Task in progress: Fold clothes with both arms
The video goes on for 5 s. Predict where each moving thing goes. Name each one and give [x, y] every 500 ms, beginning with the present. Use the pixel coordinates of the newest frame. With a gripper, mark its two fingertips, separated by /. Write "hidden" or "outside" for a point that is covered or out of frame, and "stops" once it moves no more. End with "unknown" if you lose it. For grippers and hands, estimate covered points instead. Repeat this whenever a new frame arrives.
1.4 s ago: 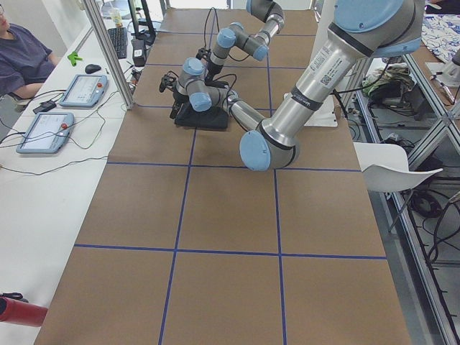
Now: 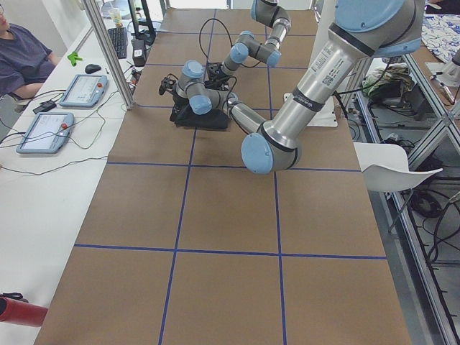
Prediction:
robot's left gripper: [172, 121]/[178, 107] [172, 120]/[178, 107] [172, 120]/[178, 107] [173, 122]/[179, 109] [176, 122]/[182, 109] [171, 133]/[180, 120] [169, 176]/[176, 159] [175, 228]/[187, 208] [194, 250]/[206, 227] [197, 252]/[208, 229] [204, 254]/[215, 231]
robot's right gripper: [214, 93]/[212, 84] [203, 83]/[203, 83] [190, 83]/[190, 83] [183, 91]/[183, 84] [178, 80]/[179, 69] [185, 55]/[186, 46] [200, 31]/[200, 24] [215, 13]/[216, 7] [223, 8]/[224, 2] [227, 9]/[228, 2] [231, 10]/[231, 4]

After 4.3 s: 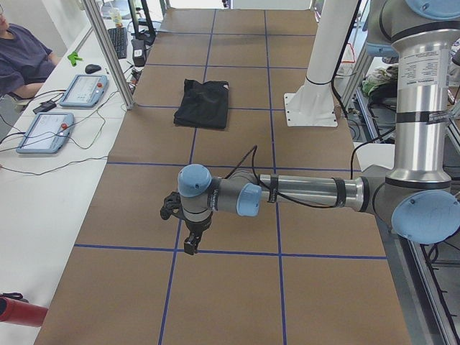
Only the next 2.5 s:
robot's left gripper: [195, 251]/[206, 228] [202, 254]/[213, 231] [203, 253]/[215, 230] [203, 253]/[214, 230] [204, 254]/[215, 231] [206, 256]/[217, 232]

